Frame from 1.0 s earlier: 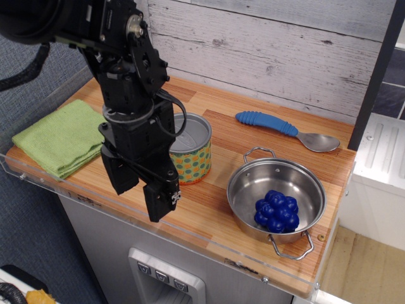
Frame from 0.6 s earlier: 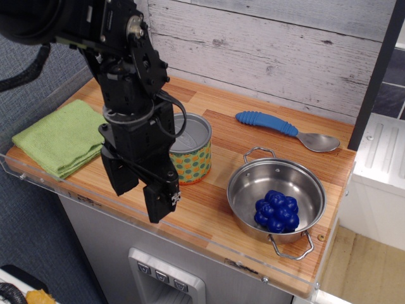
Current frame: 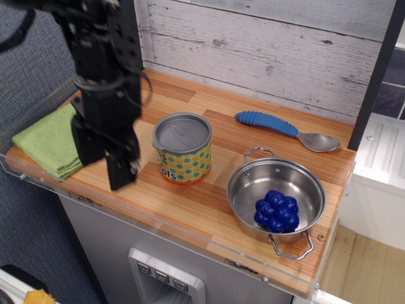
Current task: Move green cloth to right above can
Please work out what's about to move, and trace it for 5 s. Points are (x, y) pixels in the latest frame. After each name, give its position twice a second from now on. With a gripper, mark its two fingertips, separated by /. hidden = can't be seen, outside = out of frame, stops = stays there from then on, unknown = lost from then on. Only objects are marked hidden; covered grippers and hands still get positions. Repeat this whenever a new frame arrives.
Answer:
green cloth: (68, 137) (68, 137) (68, 137) (68, 137) (68, 137) (86, 130) (104, 123) (131, 112) (154, 106) (173, 104) (177, 105)
black robot gripper: (88, 163)/(117, 187) (54, 144)/(74, 158) (48, 134)/(53, 136) (52, 141)/(57, 142) (55, 147)/(60, 149) (74, 139)/(79, 141) (92, 132)/(97, 134) (120, 121)/(125, 123) (143, 115)/(149, 118) (162, 113)/(168, 115) (166, 113)/(172, 116)

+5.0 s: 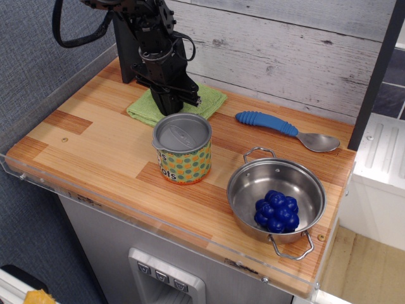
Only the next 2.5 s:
black robot gripper: (166, 113)/(172, 116) (164, 107)/(179, 113) (159, 98)/(189, 108) (150, 93)/(182, 105) (129, 92)/(166, 103) (77, 112)/(123, 123)

